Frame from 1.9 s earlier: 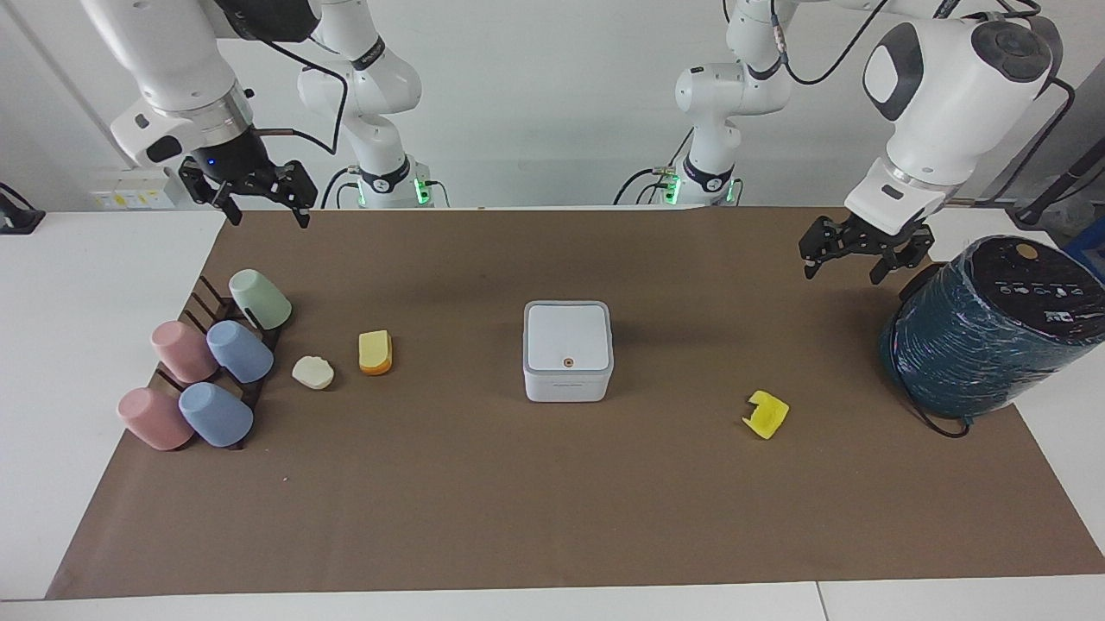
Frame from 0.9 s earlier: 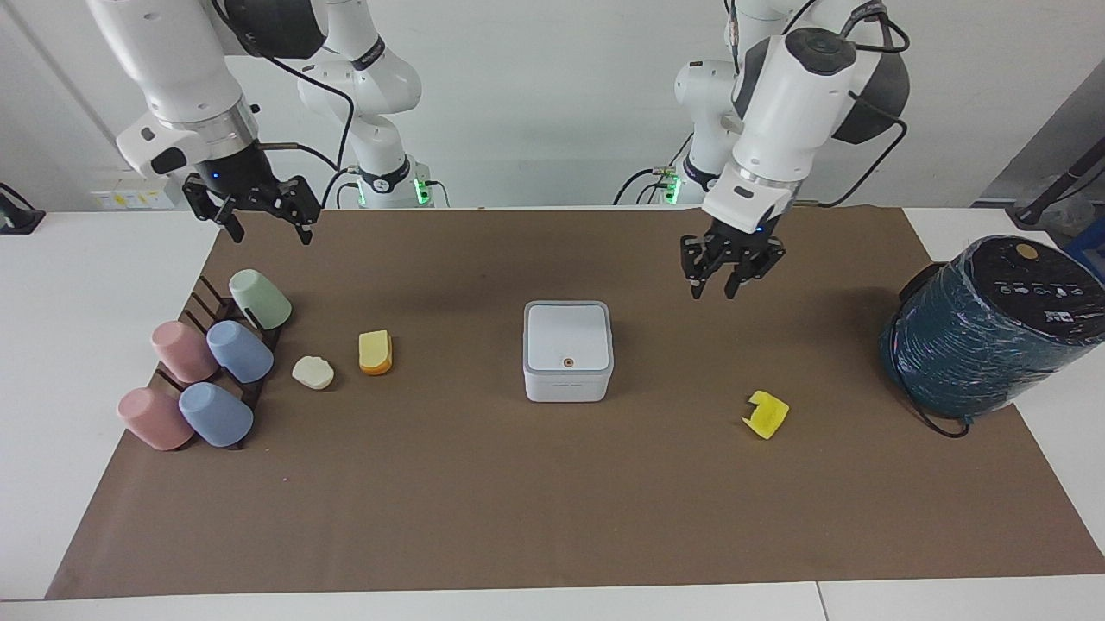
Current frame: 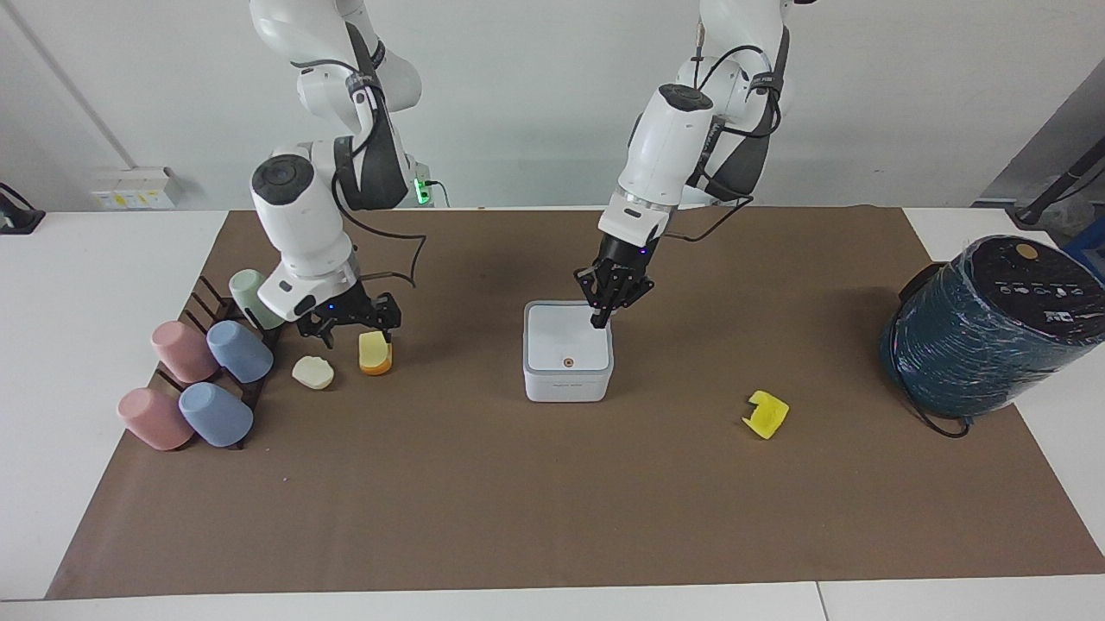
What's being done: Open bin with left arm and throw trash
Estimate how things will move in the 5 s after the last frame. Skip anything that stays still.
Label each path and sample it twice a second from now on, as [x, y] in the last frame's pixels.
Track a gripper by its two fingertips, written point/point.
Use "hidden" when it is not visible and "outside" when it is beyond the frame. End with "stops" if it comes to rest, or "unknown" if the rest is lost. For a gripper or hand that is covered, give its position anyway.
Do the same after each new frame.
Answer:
white bin lid: [568, 335] [568, 335] [568, 335] [568, 336] [568, 333] [567, 295] stops
yellow-orange bread chunk: [375, 352] [375, 352] [376, 352] [390, 349] [415, 348] [454, 341] [549, 334] [580, 336] [576, 339] [563, 347] [554, 352]
robot's left gripper: [595, 327]/[599, 327] [594, 349]/[595, 349] [583, 364]/[583, 364] [576, 360]/[576, 360] [574, 355]/[576, 355] [636, 350]/[642, 349] [698, 361]/[721, 357] [749, 373]/[796, 369] [746, 406]/[795, 408] [749, 419]/[799, 423] [744, 419]/[792, 425]
robot's right gripper: [333, 345]/[386, 340] [352, 364]/[400, 357] [368, 362]/[391, 357] [388, 351]/[392, 351] [417, 354]/[420, 354] [448, 350]/[451, 350] [550, 335]/[553, 335] [562, 337]/[585, 341] [549, 335]/[587, 342] [530, 340]/[572, 344] [362, 352]/[415, 351]

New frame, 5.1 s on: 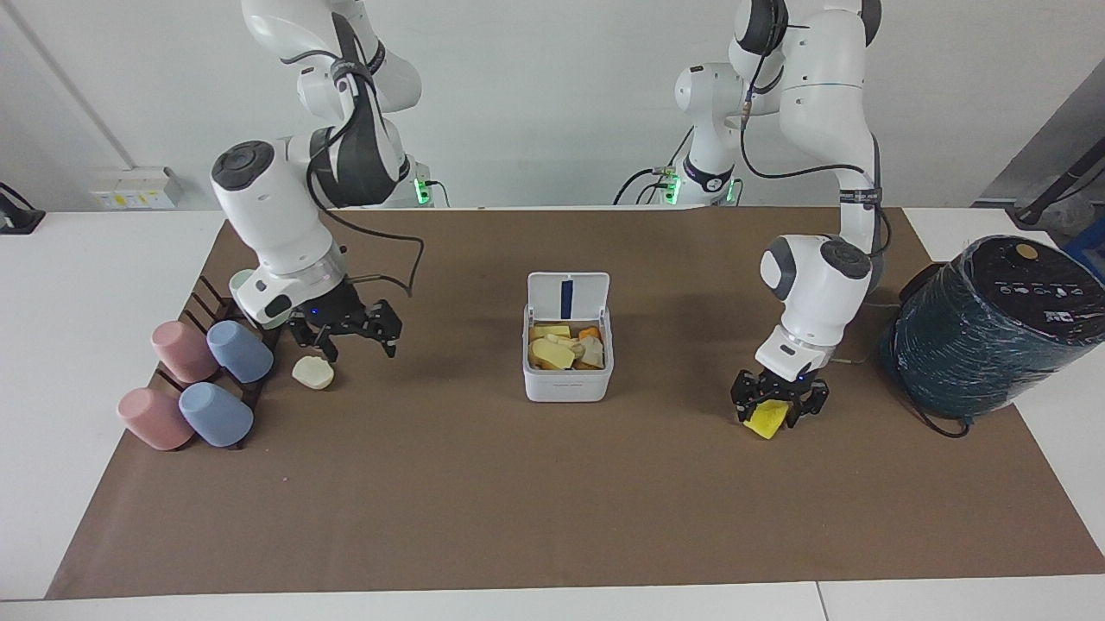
cream-coloured food piece: [312, 373] [312, 373] [313, 373] [316, 373] [332, 361] [400, 343] [494, 333] [550, 329] [566, 333] stops
yellow peel scrap: [767, 414] [761, 419] [724, 412] [634, 365] [586, 346] [589, 354] stops
robot's left gripper: [743, 421]/[788, 426] [762, 430]/[770, 431] [728, 421]/[730, 421] [635, 371]/[637, 371] [564, 342]/[596, 343] [626, 327]/[679, 325] [762, 316]/[817, 315] [794, 260]/[852, 259] [796, 246]/[856, 247] [797, 254]/[856, 254] [804, 253]/[863, 253]
robot's right gripper: [333, 359]/[386, 354] [290, 376]/[338, 353] [295, 390]/[339, 366] [312, 386]/[330, 377] [319, 368]/[325, 366] [394, 347]/[400, 347] [518, 335]/[523, 336] [555, 334]/[569, 335] [538, 329]/[581, 334] [517, 336]/[566, 337] [380, 331]/[437, 336]

